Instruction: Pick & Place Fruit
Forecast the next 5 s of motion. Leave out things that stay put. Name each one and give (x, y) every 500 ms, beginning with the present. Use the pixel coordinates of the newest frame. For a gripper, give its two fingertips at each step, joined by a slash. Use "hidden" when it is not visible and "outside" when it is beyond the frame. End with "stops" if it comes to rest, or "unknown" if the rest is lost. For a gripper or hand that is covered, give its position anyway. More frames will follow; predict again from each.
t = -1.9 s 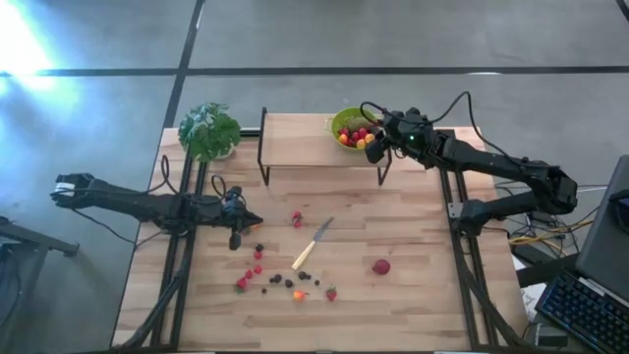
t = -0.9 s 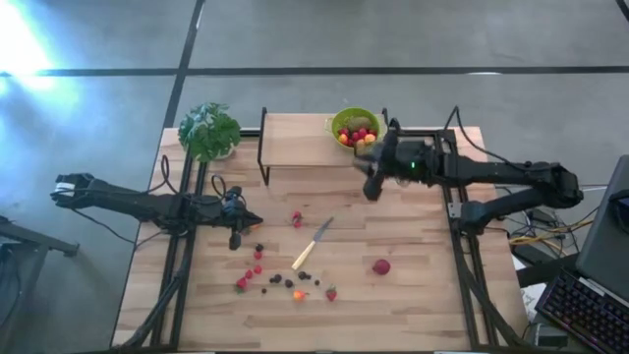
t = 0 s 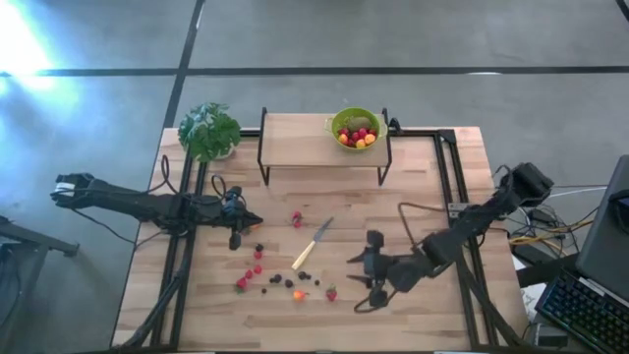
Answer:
red strawberry: (331, 293) (331, 293) (331, 293) (331, 293) hidden hidden hidden (368, 162) (374, 132) stops
robot's right gripper: (348, 274)/(348, 262) (334, 298)/(333, 278) (328, 305)/(329, 285) (330, 301)/(331, 287) (335, 295)/(336, 284) (347, 266)/(348, 255) (358, 211)/(361, 202) (358, 158)/(363, 149) (369, 131)/(377, 124) stops

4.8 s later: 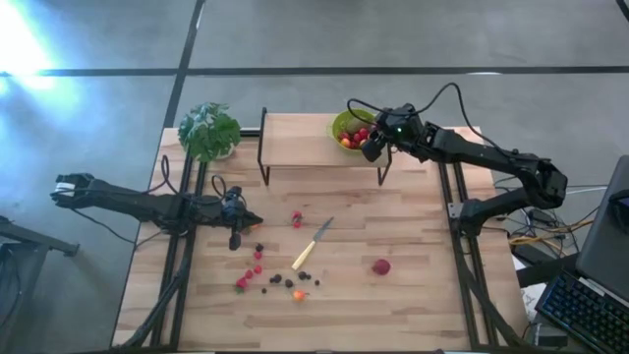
robot's right gripper: (367, 128)/(375, 121) (365, 127)/(377, 117) (367, 171)/(374, 157) (372, 237)/(376, 218) (387, 279)/(391, 256) (385, 282)/(389, 260) (378, 281)/(382, 262) (378, 279)/(382, 261) (376, 277)/(379, 262) (376, 276)/(379, 263) (373, 261)/(376, 247)

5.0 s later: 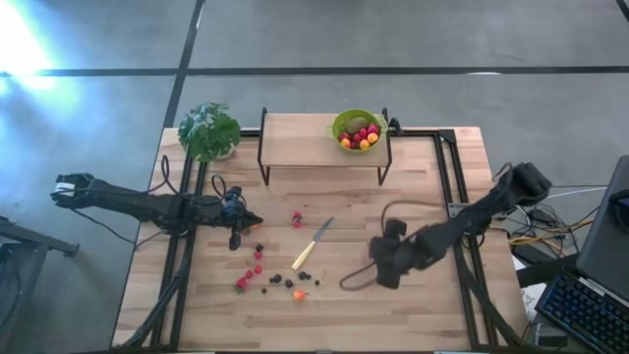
robot's right gripper: (373, 261)/(376, 247) (360, 205)/(365, 192) (356, 151)/(364, 140) (359, 141)/(368, 132) (359, 138)/(368, 128) (362, 167)/(364, 162) (386, 198)/(386, 198) (408, 194)/(408, 193) (411, 194)/(411, 192) (407, 182)/(408, 179) (398, 159)/(399, 158)

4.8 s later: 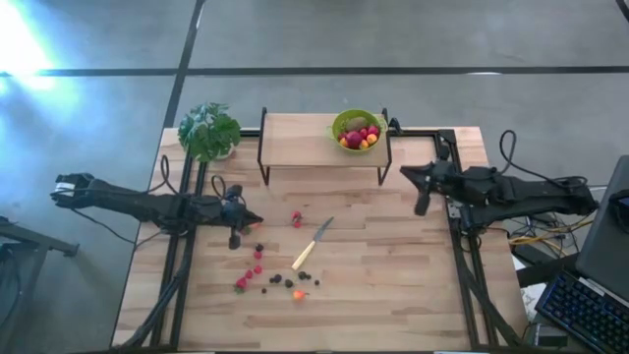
red strawberry: (374, 129) (374, 129) (374, 129) (374, 129) (366, 132) (361, 131) (356, 131) stops
dark red plum: (354, 139) (354, 139) (354, 139) (354, 139) (346, 140) (341, 139) (335, 138) stops
green colander with fruit: (357, 131) (357, 131) (357, 131) (357, 131) (350, 131) (345, 130) (339, 129) stops
robot's right gripper: (401, 170)/(401, 168) (399, 140)/(400, 140) (387, 135)/(387, 135) (381, 135)/(381, 135) (374, 137)/(374, 137) (363, 143)/(363, 143) (365, 135)/(365, 135) (358, 137)/(358, 137) (373, 147)/(373, 147) (384, 203)/(384, 203) (399, 204)/(399, 204)

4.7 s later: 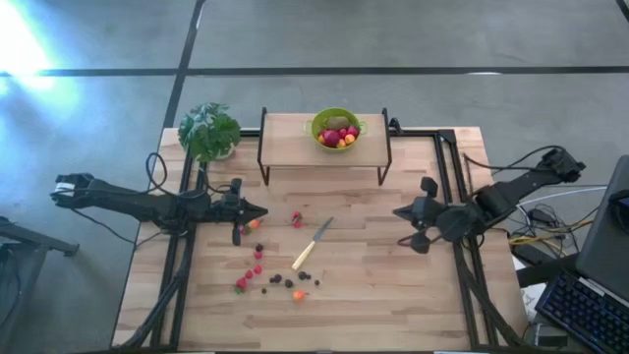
red raspberry: (297, 224) (297, 224) (297, 224) (297, 224) (297, 224) (297, 224) (297, 224) (297, 224) (297, 224) (299, 224) (312, 223)
robot's left gripper: (268, 211)/(268, 212) (268, 209)/(268, 211) (268, 209)/(269, 211) (269, 218)/(268, 222) (273, 242)/(264, 259) (286, 231)/(284, 247) (287, 220)/(288, 234) (285, 211)/(287, 224) (286, 216)/(287, 223) (287, 223)/(287, 223) (298, 222)/(298, 222)
robot's right gripper: (393, 211)/(393, 211) (407, 193)/(407, 193) (422, 195)/(422, 195) stops

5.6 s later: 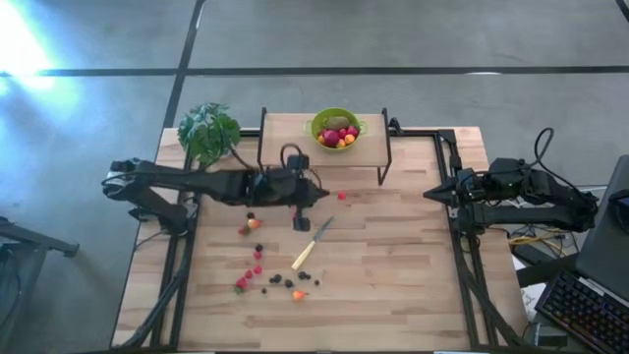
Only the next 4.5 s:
red raspberry: (341, 196) (330, 124) (327, 119) (326, 118) (323, 124) stops
robot's left gripper: (329, 189)/(329, 190) (316, 129)/(316, 129) (314, 123)/(314, 123) (314, 123)/(314, 123) (313, 123)/(314, 126) (318, 137)/(319, 143) (311, 199)/(310, 207) (301, 222)/(299, 230) (303, 221)/(301, 227) (305, 219)/(303, 224)

